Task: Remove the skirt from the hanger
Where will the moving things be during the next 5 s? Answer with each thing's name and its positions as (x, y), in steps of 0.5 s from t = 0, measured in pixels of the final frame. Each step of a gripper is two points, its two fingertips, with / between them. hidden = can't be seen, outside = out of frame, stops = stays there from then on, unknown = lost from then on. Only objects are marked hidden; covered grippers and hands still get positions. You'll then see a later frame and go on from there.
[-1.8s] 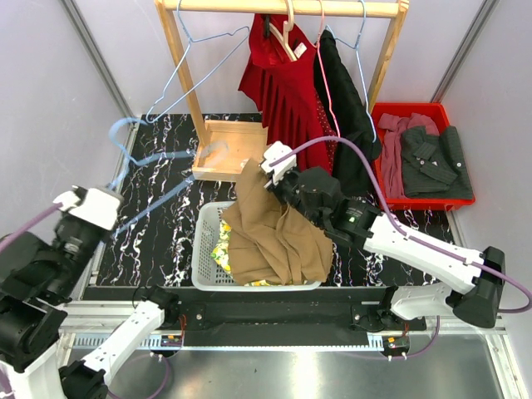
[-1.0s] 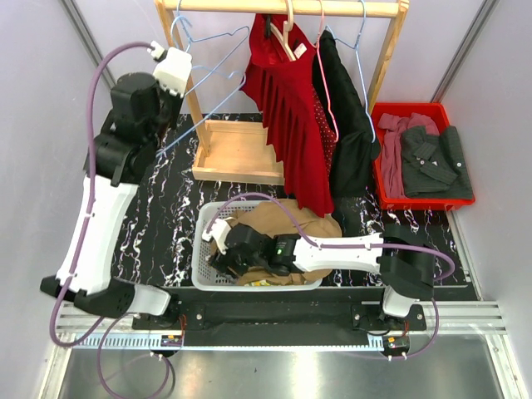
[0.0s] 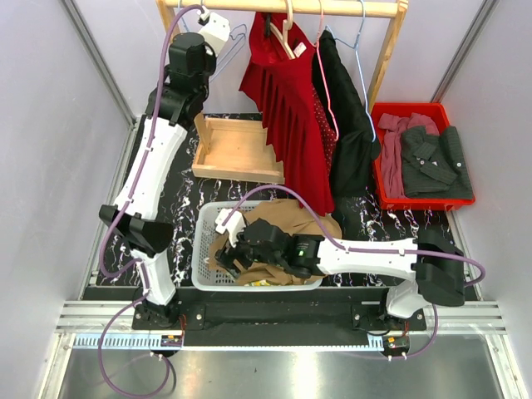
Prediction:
blue wire hanger: (211, 57) (213, 57) (207, 67) (212, 63) (223, 65) (218, 65) (217, 65) (219, 65) (215, 65) (217, 63) (219, 60)
red pleated skirt: (288, 106) (288, 105) (288, 105) (287, 105) (287, 104) (285, 101) (281, 98) (294, 111) (325, 167) (323, 214) (321, 223)
beige wooden hanger: (288, 52) (288, 52) (288, 52) (288, 52) (287, 49) (285, 44) (280, 40) (288, 51) (327, 122) (321, 161) (311, 169)
red polka-dot skirt: (316, 116) (314, 116) (314, 116) (314, 116) (314, 116) (314, 116) (312, 116) (311, 116) (303, 112) stops
robot's left gripper: (188, 59)/(188, 60) (190, 63)/(190, 64) (163, 69)/(198, 83) (98, 72)/(150, 78) (128, 119)/(171, 128) (127, 119)/(171, 128) (127, 119)/(170, 128) (125, 121)/(169, 130) (169, 105)/(205, 129) (209, 122)/(230, 151) (220, 148)/(233, 176)
robot's right gripper: (218, 264)/(231, 240) (224, 257)/(238, 234) (232, 238)/(251, 212) (249, 69)/(289, 48) (261, 36)/(295, 23) (271, 49)/(286, 44) (275, 43)/(275, 43) (288, 39)/(288, 39) (333, 123)/(333, 123) (332, 162)/(332, 162) (317, 165)/(317, 164)

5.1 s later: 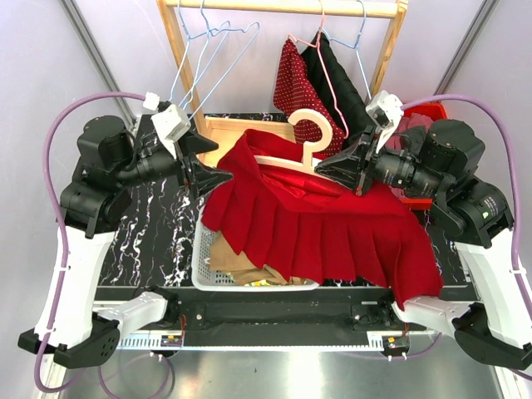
red pleated skirt: (322, 221) (320, 222) (312, 224) (292, 218) (257, 221) (246, 222) (259, 220) (273, 218) (272, 215) (218, 197) (221, 199)
beige wooden hanger: (311, 170) (308, 172) (302, 173) (285, 179) (257, 168) (265, 155) (298, 167) (332, 178) (343, 181) (360, 179) (364, 161)
robot's left gripper: (218, 146)/(232, 173) (234, 145)/(241, 170) (242, 156)/(242, 161) (240, 141)/(239, 147) (245, 142)/(244, 152) (228, 160)/(229, 172) (221, 167)/(224, 179) (222, 165)/(226, 176) (218, 152)/(218, 152) (153, 97)/(153, 97) (214, 105)/(215, 106)
robot's right gripper: (317, 165)/(317, 165) (314, 169)/(315, 169) (308, 169)/(308, 169) (299, 170)/(299, 170) (236, 178)/(236, 178) (266, 135)/(266, 134) (319, 156)/(319, 155) (327, 162)/(327, 161) (326, 164)/(326, 164) (366, 162)/(366, 161) (363, 134)/(364, 134)

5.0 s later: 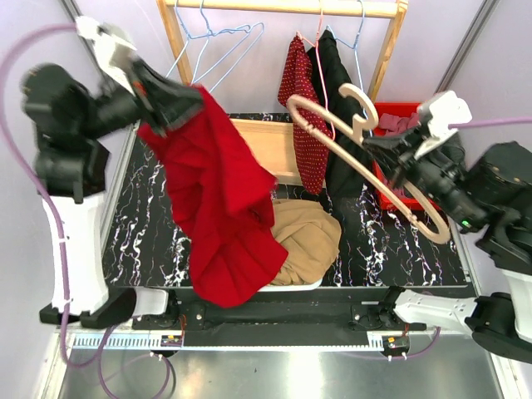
red pleated skirt: (218, 195) (250, 240) stops
beige wooden hanger: (367, 163) (342, 143) (316, 101) (289, 69) (279, 69) (271, 81) (272, 118) (278, 136) (278, 143) stops
red polka-dot skirt: (305, 111) (305, 111) (306, 111) (307, 111) (307, 111) (307, 111) (309, 111) (313, 106) (304, 92) (301, 75) (301, 72)
pink wire hanger: (318, 73) (318, 73) (318, 73) (318, 73) (318, 73) (318, 73) (318, 73) (324, 69) (320, 62) (322, 48) (321, 46)
robot's left gripper: (207, 95)/(208, 97) (252, 206)/(253, 207) (225, 239)/(239, 260) (216, 206)/(233, 232) (211, 205)/(228, 233) (201, 181)/(221, 212) (186, 171)/(210, 203) (178, 170)/(204, 200) (174, 168)/(201, 198) stops
robot's right gripper: (363, 137)/(364, 137) (335, 116)/(336, 116) (302, 73)/(302, 73) (288, 47)/(288, 47) (281, 38)/(281, 38) (280, 37)/(280, 37) (272, 43)/(272, 43) (267, 146)/(289, 144) (257, 142)/(277, 150) (283, 142)/(301, 155) (281, 135)/(298, 146)

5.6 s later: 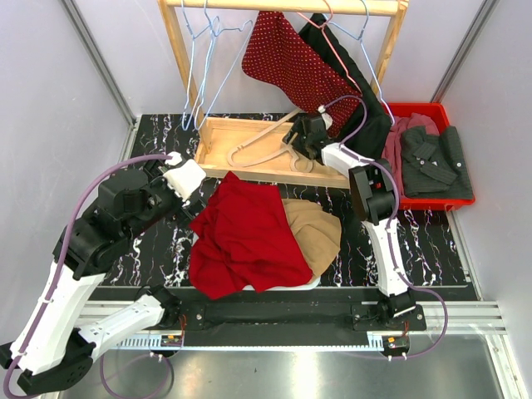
beige wooden hanger: (278, 141) (275, 138) (274, 135) (267, 122) (260, 139) (251, 157) (250, 159) (249, 160) (240, 159) (227, 172) (235, 91)
red polka-dot skirt: (300, 72) (301, 73) (310, 83) (317, 80) (312, 94) (304, 106) (300, 107) (302, 108) (305, 106) (306, 111) (307, 110)
pink wire hanger: (321, 45) (320, 46) (323, 52) (333, 55) (330, 60) (325, 65) (322, 65) (325, 67) (323, 67) (318, 70) (318, 71)
robot's left gripper: (173, 171)/(200, 200) (173, 172)/(200, 200) (173, 175)/(200, 202) (182, 187)/(204, 216) (191, 184)/(206, 214) (197, 193)/(210, 225) (191, 181)/(208, 210) (198, 193)/(199, 194) (177, 198)/(178, 199) (188, 222)/(189, 223) (210, 125)/(212, 125)
robot's right gripper: (285, 140)/(300, 150) (286, 141)/(288, 142) (281, 127)/(281, 127) (277, 113)/(277, 113) (270, 141)/(270, 141) (263, 149)/(263, 149) (258, 153)/(258, 153) (258, 156)/(258, 156) (249, 151)/(262, 166) (284, 141)/(309, 141) (300, 141)/(328, 134)

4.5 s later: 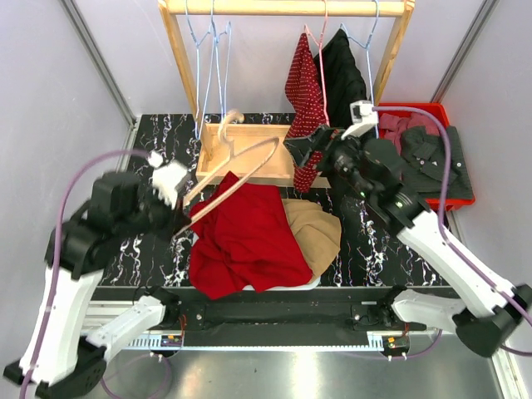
beige wooden hanger: (226, 173) (236, 83) (238, 59) (248, 65) (246, 65) (247, 69) (241, 68) (245, 68) stops
red polka-dot skirt: (306, 111) (307, 110) (308, 110) (308, 113) (308, 115) (309, 115) (311, 115) (306, 113) (301, 104) (303, 118) (305, 129)
pink wire hanger: (318, 70) (318, 71) (318, 72) (320, 72) (320, 72) (320, 72) (319, 72) (318, 71) (316, 61) (321, 78) (330, 90)
robot's left gripper: (190, 218)/(191, 219) (211, 123)/(212, 123) (218, 103)/(220, 103) (235, 117)/(236, 117) (210, 119)/(242, 128) (175, 115)/(212, 129) (153, 120)/(193, 139) (156, 119)/(196, 138) (211, 145)/(238, 168) (260, 162)/(279, 188) (294, 159)/(311, 187)
robot's right gripper: (286, 140)/(312, 139) (300, 141)/(328, 134) (299, 145)/(326, 138) (304, 143)/(332, 137) (305, 124)/(336, 120) (312, 49)/(349, 50) (307, 70)/(338, 68) (318, 78)/(318, 78) (320, 57)/(320, 57) (320, 93)/(320, 93) (333, 97)/(333, 97)

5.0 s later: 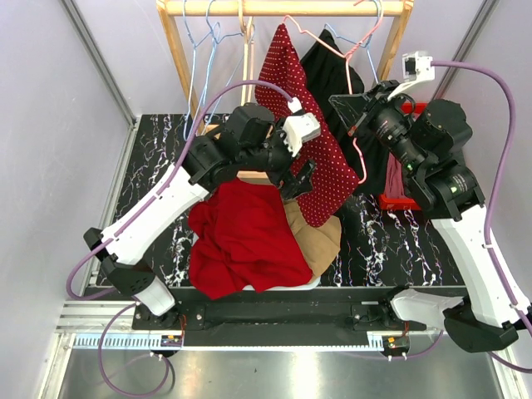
red polka-dot skirt: (305, 129) (307, 138) (310, 135) (276, 144) (204, 211) (257, 198) (278, 200) (273, 213) stops
pink wire hanger: (330, 90) (327, 96) (329, 96) (322, 103) (323, 111) (326, 99) (320, 87) (306, 75) (297, 63) (298, 68) (300, 70)
robot's left gripper: (294, 159)/(311, 187) (305, 163)/(321, 189) (306, 166)/(306, 166) (242, 101)/(242, 101) (235, 110)/(235, 110) (264, 132)/(264, 132) (248, 175)/(248, 175) (239, 202)/(246, 213) (234, 219)/(242, 233) (224, 210)/(238, 237) (210, 156)/(229, 193)
robot's right gripper: (333, 97)/(333, 97) (325, 105)/(325, 105) (328, 105)/(328, 105) (326, 116)/(326, 116) (325, 122)/(325, 122) (332, 104)/(332, 104) (327, 98)/(327, 98) (307, 80)/(307, 80) (300, 60)/(301, 60) (295, 80)/(295, 80) (302, 97)/(320, 94)

